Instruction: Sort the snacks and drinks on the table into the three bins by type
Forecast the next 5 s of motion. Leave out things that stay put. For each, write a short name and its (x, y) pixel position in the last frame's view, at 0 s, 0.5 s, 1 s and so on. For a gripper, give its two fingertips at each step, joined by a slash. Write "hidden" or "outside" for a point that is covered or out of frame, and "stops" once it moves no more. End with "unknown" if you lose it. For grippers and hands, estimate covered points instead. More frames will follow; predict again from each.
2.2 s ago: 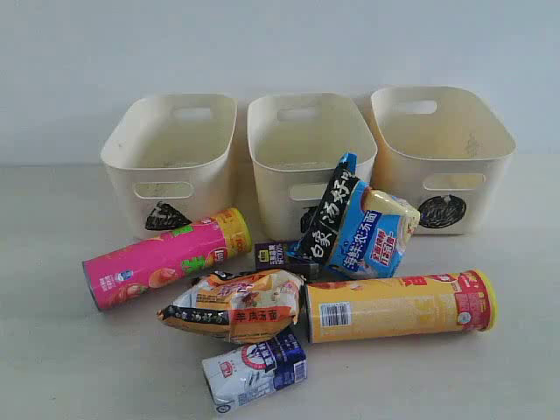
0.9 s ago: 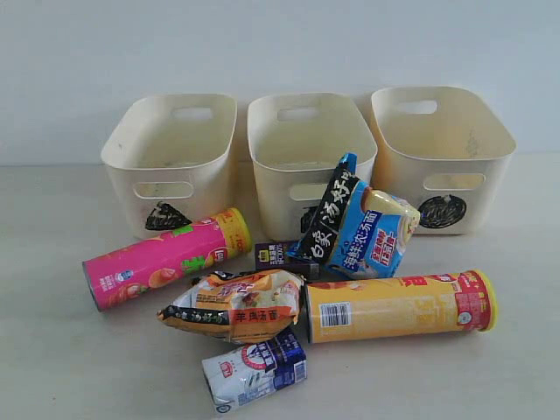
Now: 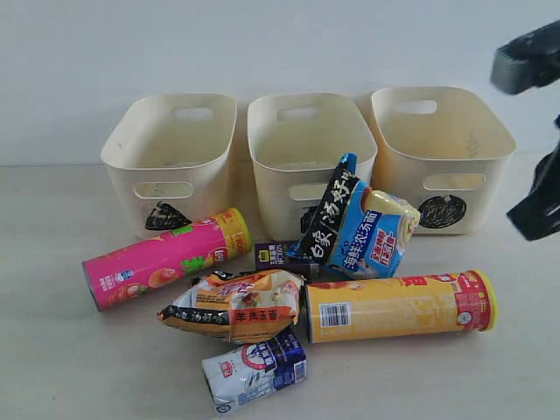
yellow chip can: (400, 306) (400, 306) (400, 306) (400, 306) (404, 304) (394, 227) (334, 61) (275, 57) (218, 98) (172, 132) (170, 135)
robot's right gripper: (519, 229)/(519, 229) (400, 282)/(413, 264) (354, 314)/(374, 258) (358, 324)/(359, 267) (360, 332)/(360, 286) (365, 259)/(367, 207) outside outside (110, 61)/(155, 33) (130, 99)/(188, 64) (120, 64)/(142, 50)

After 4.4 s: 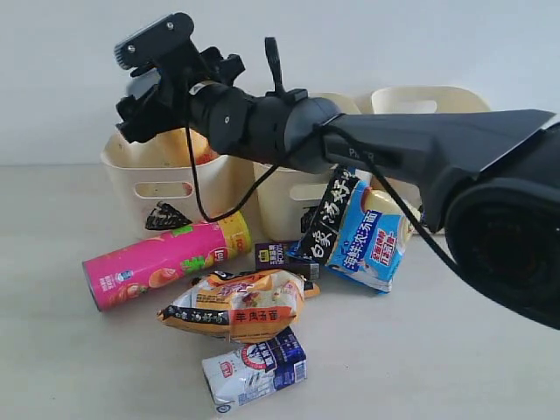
pink chip can: (167, 259) (167, 259) (167, 259) (167, 259) (169, 261) (170, 259) (170, 246) (163, 230) (143, 209) (142, 28) (154, 107)
robot's right gripper: (127, 104)/(183, 69) (120, 68)/(164, 42) (119, 135)/(119, 135) (97, 238)/(115, 183) (107, 306)/(106, 245) (125, 310)/(121, 254) (125, 302)/(122, 248) (124, 274)/(120, 220) (114, 227)/(112, 170) (61, 5)/outside (118, 106)/(149, 62)

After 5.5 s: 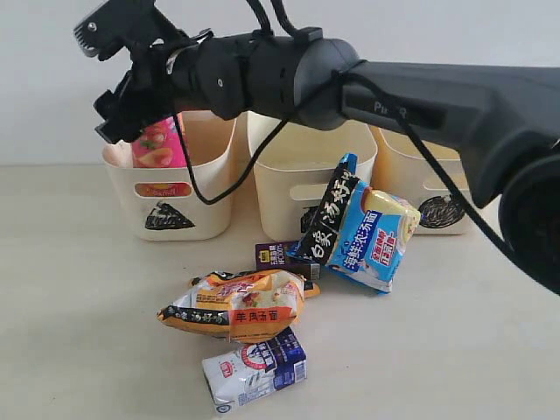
pink chip can: (157, 136) (165, 147) (181, 144) (162, 148) (155, 151) stops
blue noodle packet: (355, 229) (355, 229) (355, 229) (355, 229) (355, 229) (355, 229) (355, 229) (354, 229) (349, 230) (332, 237) (334, 221)
orange noodle packet: (237, 305) (237, 305) (237, 305) (237, 305) (237, 305) (237, 305) (237, 305) (237, 305) (237, 305) (237, 305) (214, 309)
purple juice box: (287, 261) (287, 261) (287, 261) (287, 261) (287, 261) (287, 261) (287, 261) (287, 261) (285, 261) (273, 262) (271, 262)
robot's right gripper: (107, 111)/(154, 68) (96, 92)/(162, 64) (138, 70)/(163, 62) (222, 61)/(222, 61) (390, 121)/(390, 121) (507, 211)/(507, 211) (403, 226)/(403, 226) (404, 209)/(438, 236) (357, 211)/(386, 226) (335, 228)/(359, 233) (341, 241)/(345, 241)

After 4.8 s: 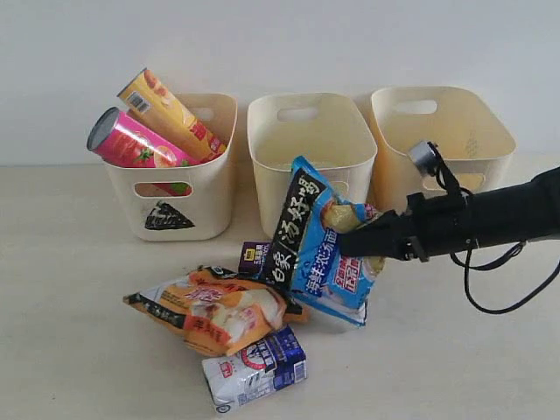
blue noodle packet: (322, 248) (352, 182) (493, 52) (506, 37) (460, 80) (460, 147) stops
robot's right gripper: (339, 243)/(342, 243) (367, 188)/(370, 186) (503, 43)/(514, 41) (517, 19)/(528, 19) (463, 77)/(473, 78) (461, 62)/(521, 64) outside (412, 98)/(412, 98) (199, 271)/(200, 270) (139, 324)/(185, 257) (141, 327)/(180, 256)

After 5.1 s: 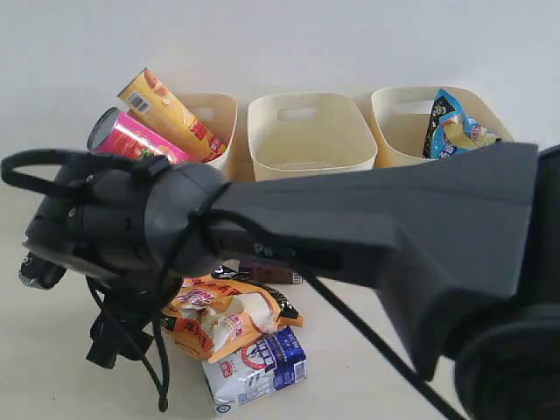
orange noodle packet: (213, 310) (213, 311) (210, 285) (204, 196) (276, 109) (400, 44) (458, 42) (418, 137) (410, 156) stops
robot's right gripper: (146, 332)/(184, 262) (157, 344)/(188, 277) (185, 311)/(199, 282) (148, 200)/(172, 170) (215, 55)/(248, 30) outside outside (407, 84)/(464, 83) (463, 50)/(465, 50) (472, 120)/(472, 120) (511, 133)/(511, 133)

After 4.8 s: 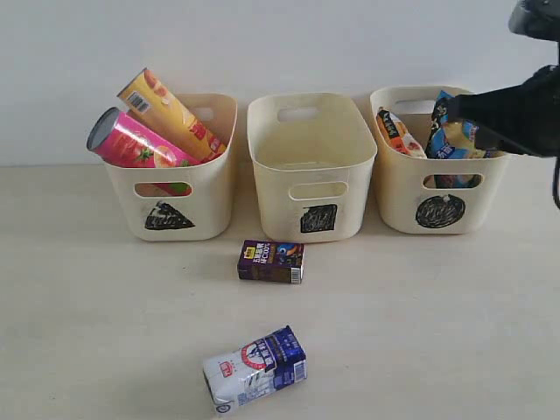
blue and white milk carton: (255, 369) (255, 369) (255, 369) (255, 369) (255, 369) (255, 369) (255, 369) (255, 369) (258, 372) (295, 242) (332, 38)
robot's left gripper: outside outside outside outside outside outside (113, 352)/(121, 373) (235, 331)/(282, 405) (247, 351)/(286, 418) (281, 266)/(303, 298) outside/(368, 3)
robot's right gripper: (475, 144)/(475, 144) outside outside outside outside outside outside outside outside stops

